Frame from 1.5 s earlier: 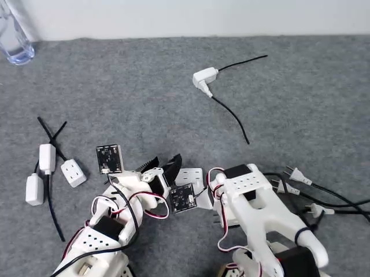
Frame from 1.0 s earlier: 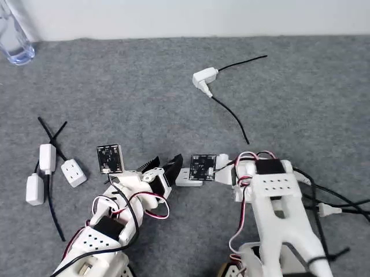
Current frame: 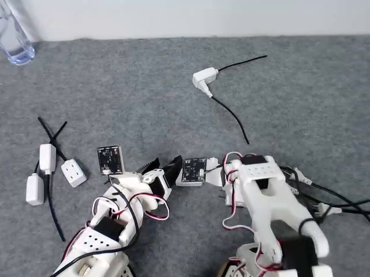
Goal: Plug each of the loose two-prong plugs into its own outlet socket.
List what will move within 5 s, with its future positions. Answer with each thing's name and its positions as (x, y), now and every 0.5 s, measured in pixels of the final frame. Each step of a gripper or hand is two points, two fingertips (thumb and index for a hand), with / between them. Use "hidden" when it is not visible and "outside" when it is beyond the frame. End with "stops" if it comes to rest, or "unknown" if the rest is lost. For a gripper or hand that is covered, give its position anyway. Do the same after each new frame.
left gripper: (158, 159)/(180, 156) (158, 158)/(181, 155) (158, 157)/(181, 155) (159, 157)/(183, 155) (164, 164)/(188, 164) (165, 167)/(189, 168) (168, 167)/(198, 166) (175, 163)/(207, 167) (178, 160)/(211, 166) stops
right gripper: (236, 200)/(236, 189) (238, 199)/(238, 188) (240, 198)/(240, 187) (238, 193)/(239, 182) (222, 192)/(225, 181) (207, 193)/(211, 182) (201, 189)/(206, 179) (212, 183)/(216, 173) (221, 174)/(226, 164) (222, 170)/(227, 160) (213, 174)/(218, 164)

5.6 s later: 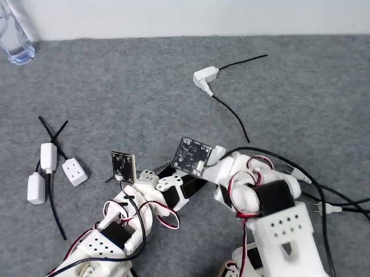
right gripper: (213, 178)/(217, 168) (211, 179)/(216, 169) (210, 178)/(215, 168) (209, 175)/(214, 165) (207, 173)/(213, 163) (214, 174)/(219, 164) (226, 176)/(231, 166) (228, 181)/(232, 171) (239, 180)/(245, 169) (254, 178)/(265, 163) (269, 178)/(284, 157)

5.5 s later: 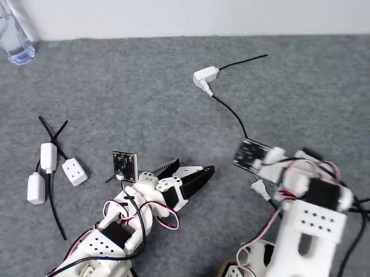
white two-prong plug with black cord: (260, 189) hidden hidden hidden hidden hidden (239, 188) (239, 188) (238, 189) (239, 181) (239, 174)
right gripper: (283, 177)/(304, 150) (272, 183)/(293, 160) (261, 190)/(282, 169) (256, 192)/(272, 178) (255, 190)/(262, 181) (248, 190)/(251, 179) (240, 193)/(240, 182) (240, 194)/(240, 183) (239, 194)/(239, 184) (240, 187)/(240, 175) (239, 183)/(239, 172)

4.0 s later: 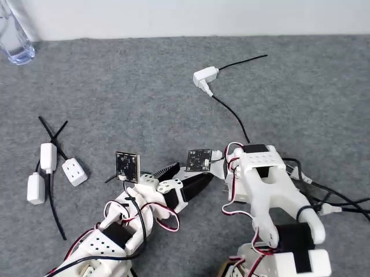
white two-prong plug with black cord: (238, 189) (239, 181) (239, 174) hidden hidden hidden hidden hidden hidden hidden hidden
left gripper: (179, 163)/(214, 173) (178, 162)/(214, 170) (178, 161)/(213, 168) (180, 163)/(214, 171) (186, 172)/(220, 183) (189, 175)/(223, 186) (188, 173)/(222, 184) (187, 173)/(222, 184) (160, 161)/(192, 168) (99, 144)/(134, 135) (101, 157)/(138, 154)
right gripper: (239, 194)/(239, 184) (240, 187)/(240, 175) (239, 183)/(239, 172) (230, 194)/(232, 183) (220, 195)/(223, 184) (220, 194)/(224, 183) (221, 190)/(225, 180) (222, 187)/(227, 176) (224, 181)/(229, 170) (223, 163)/(227, 152) (216, 172)/(215, 161)

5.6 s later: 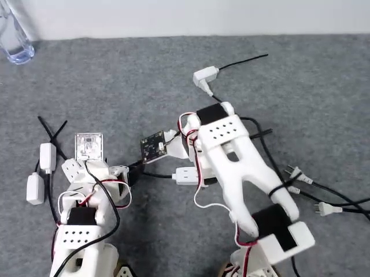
right gripper: (208, 181)/(204, 170) (202, 170)/(199, 159) (202, 172)/(199, 161) (206, 170)/(202, 159) (206, 168)/(203, 157) (204, 170)/(201, 159) (199, 175)/(196, 164) (194, 182)/(190, 169) (195, 178)/(191, 163) (198, 176)/(194, 162) (200, 180)/(195, 166)

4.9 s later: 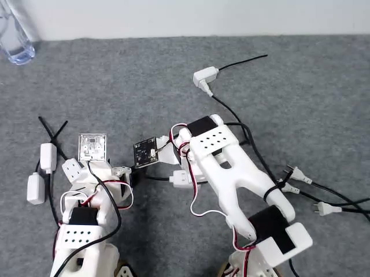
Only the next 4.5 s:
white outlet socket with black cord: (186, 179) (187, 185) (190, 188) (190, 188) (189, 188) (193, 178) hidden hidden (233, 71) (232, 68)
left gripper: (109, 159)/(146, 162) (109, 159)/(146, 162) (108, 159)/(146, 162) (100, 163)/(137, 164) (53, 201)/(86, 192) (57, 196)/(92, 190) stops
right gripper: (199, 179)/(195, 166) (201, 182)/(196, 168) (202, 184)/(198, 170) (200, 183)/(198, 165) (195, 196)/(189, 177) (196, 187)/(192, 169) (218, 132)/(221, 115) (226, 102)/(232, 85) (231, 78)/(240, 61) (232, 74)/(251, 53)
human hand: outside outside outside outside outside outside outside outside (328, 275)/(280, 244) (330, 276)/(276, 235)

